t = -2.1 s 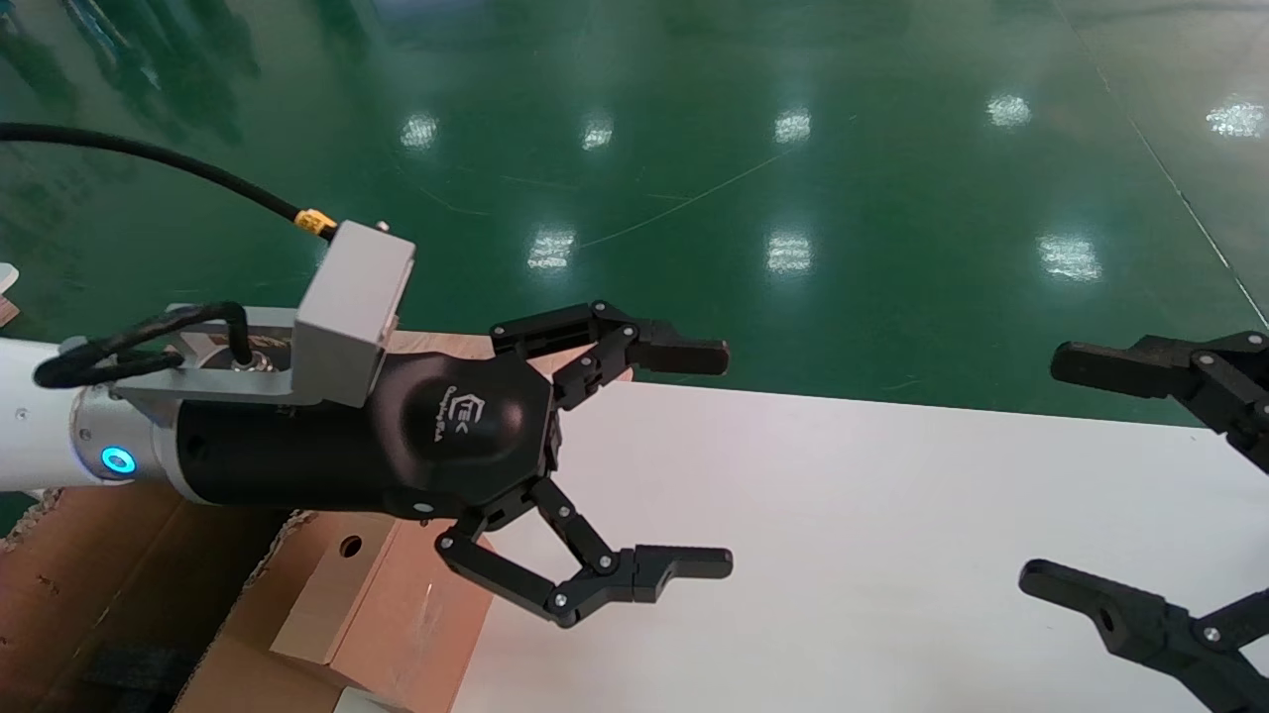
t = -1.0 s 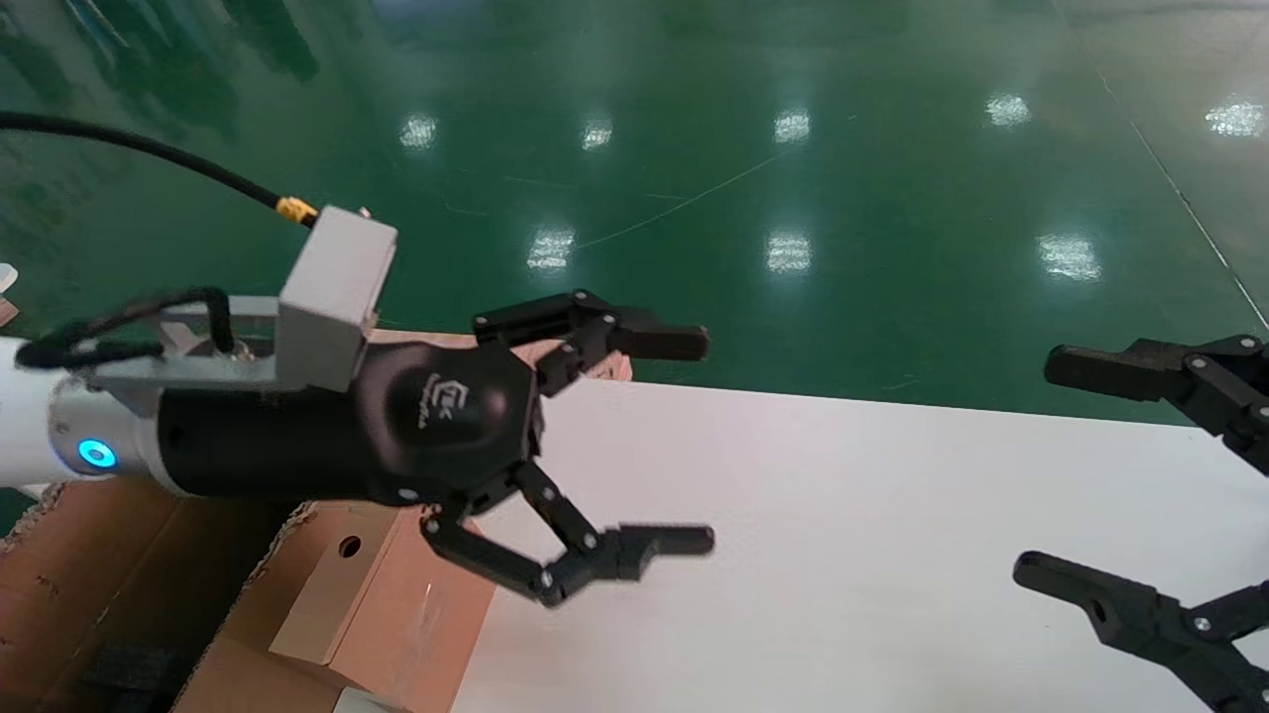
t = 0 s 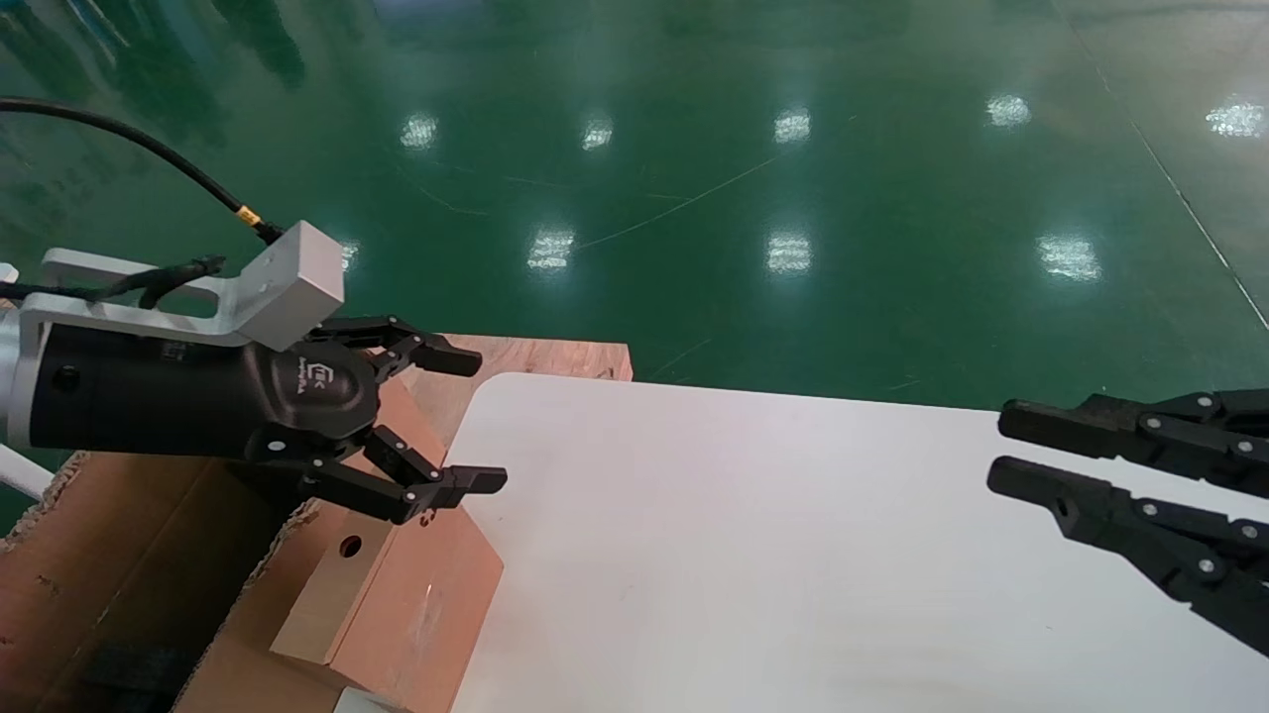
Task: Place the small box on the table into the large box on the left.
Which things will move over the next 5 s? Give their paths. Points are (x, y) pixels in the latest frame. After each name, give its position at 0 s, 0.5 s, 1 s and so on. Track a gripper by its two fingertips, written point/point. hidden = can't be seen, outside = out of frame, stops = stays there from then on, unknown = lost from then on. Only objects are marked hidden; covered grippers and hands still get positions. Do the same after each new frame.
robot's left gripper: (506, 455)/(493, 356) (467, 452)/(448, 369) (443, 457)/(420, 382) (479, 424)/(447, 357) (477, 434)/(432, 381) (452, 514)/(403, 466) (448, 544)/(399, 496) stops
robot's right gripper: (1263, 553)/outside (1259, 517)/(1263, 496) (1260, 512)/(1262, 500) (1260, 512)/(1262, 500) (1260, 512)/(1262, 500) (1260, 512)/(1262, 500) (1260, 512)/(1262, 500) (1260, 511)/(1263, 500) (1261, 513)/(1264, 497) (1262, 543)/outside outside

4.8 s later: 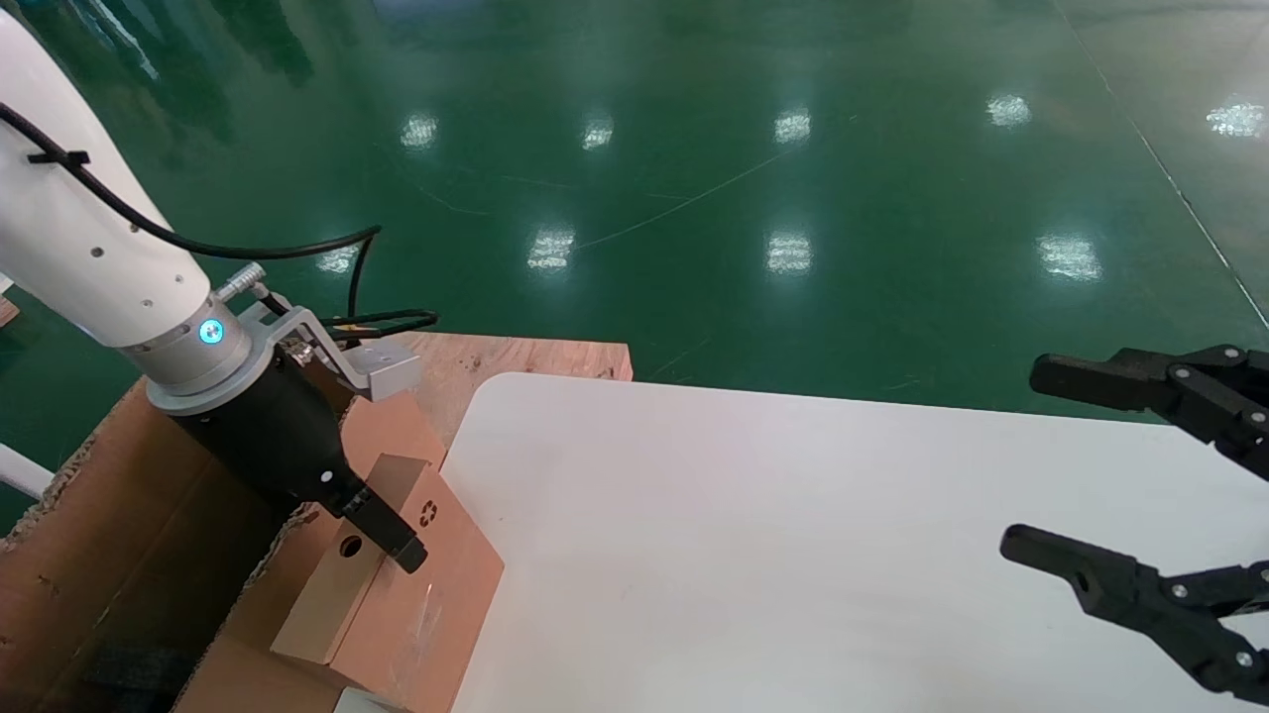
robot's left gripper: (442, 547)/(394, 497) (441, 548)/(395, 499) (438, 545)/(404, 509) (432, 538)/(416, 521) (430, 535)/(419, 524) (430, 536)/(419, 524) (433, 539)/(415, 519) (439, 546)/(403, 507) (441, 548)/(395, 500) stops

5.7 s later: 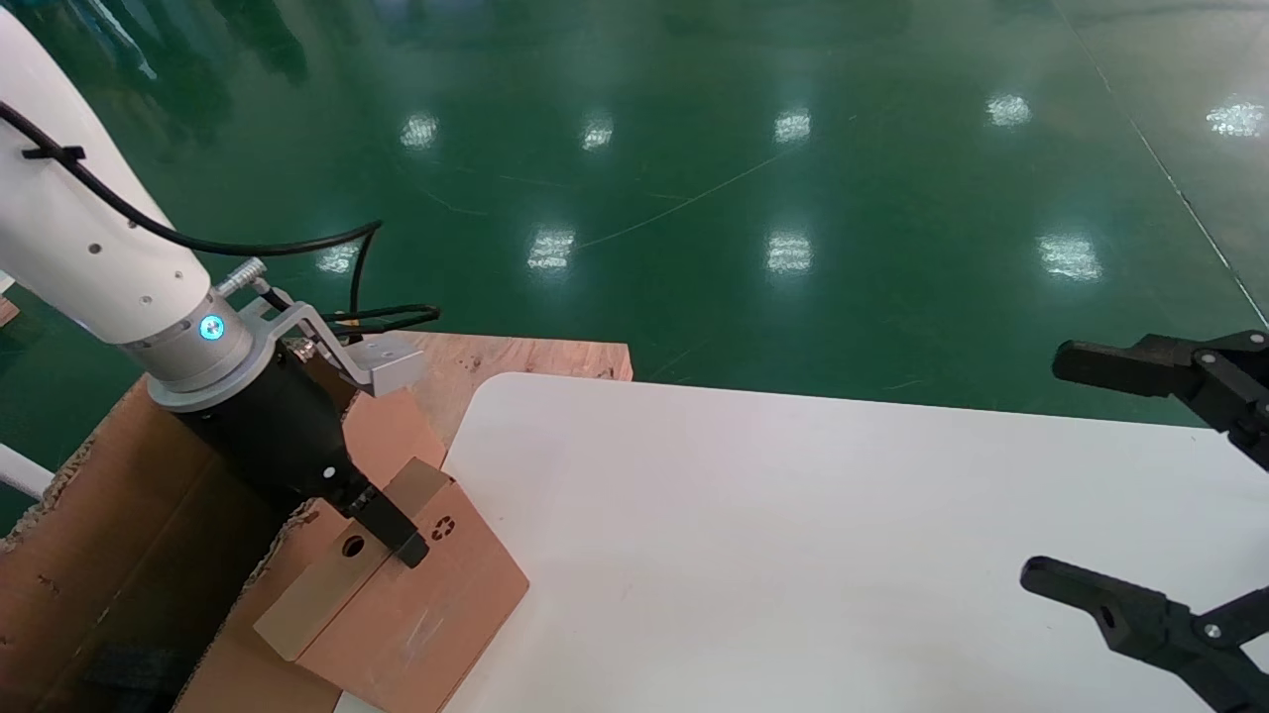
small brown cardboard box: (395, 592) (387, 588) (382, 520) (379, 355) (317, 145) (91, 360) (120, 493) (143, 539) (164, 524) (125, 543) (109, 555)
robot's left gripper: (444, 542)/(400, 494) (441, 538)/(408, 503) (433, 508)/(417, 492) (422, 327)/(409, 316) (328, 127)/(311, 115) (136, 275)/(116, 266) (163, 456)/(146, 451) (214, 467)/(200, 461) (240, 459)/(232, 455) (163, 489)/(155, 486) (139, 511)/(130, 507)

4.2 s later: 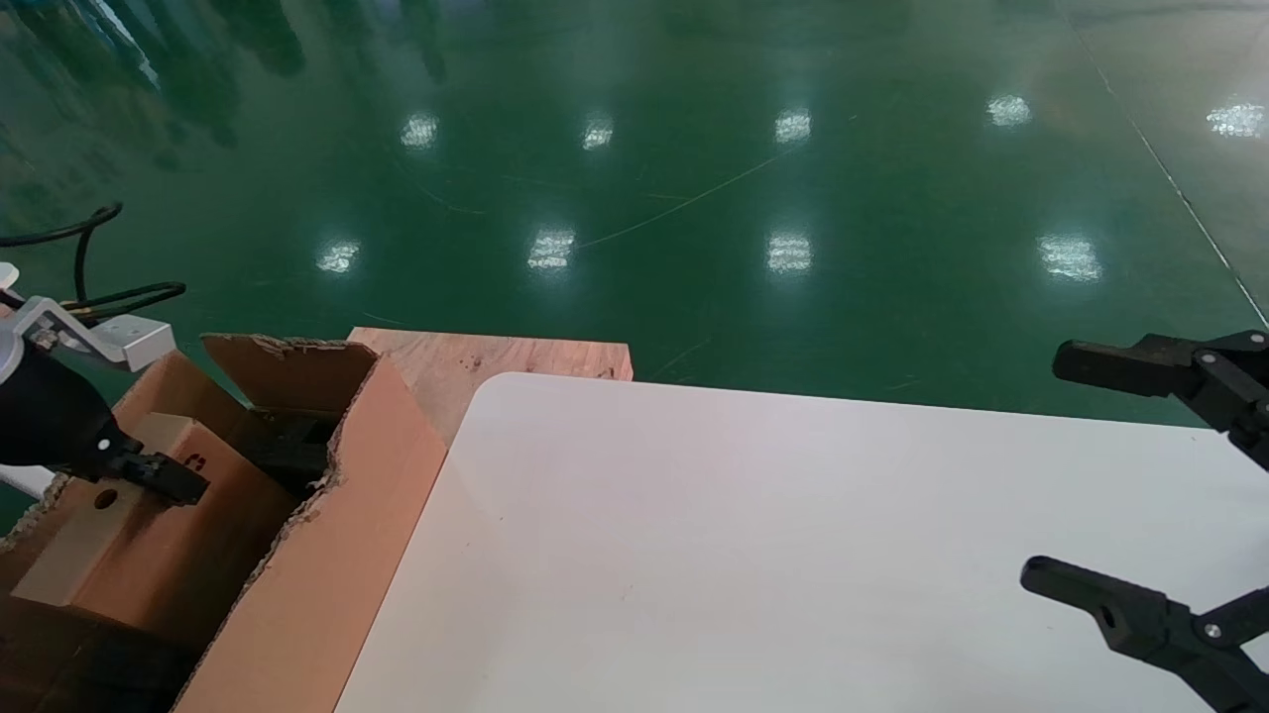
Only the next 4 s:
small brown cardboard box: (157, 531) (103, 551) (113, 557) (182, 558) (227, 578) stops
robot's left gripper: (217, 471)/(209, 468) (141, 501)/(133, 498) (140, 512)/(130, 508) (147, 513)/(121, 503) (173, 503)/(122, 482) (317, 405)/(270, 365) (440, 367)/(402, 313) (570, 426)/(543, 362) (694, 490)/(676, 405)

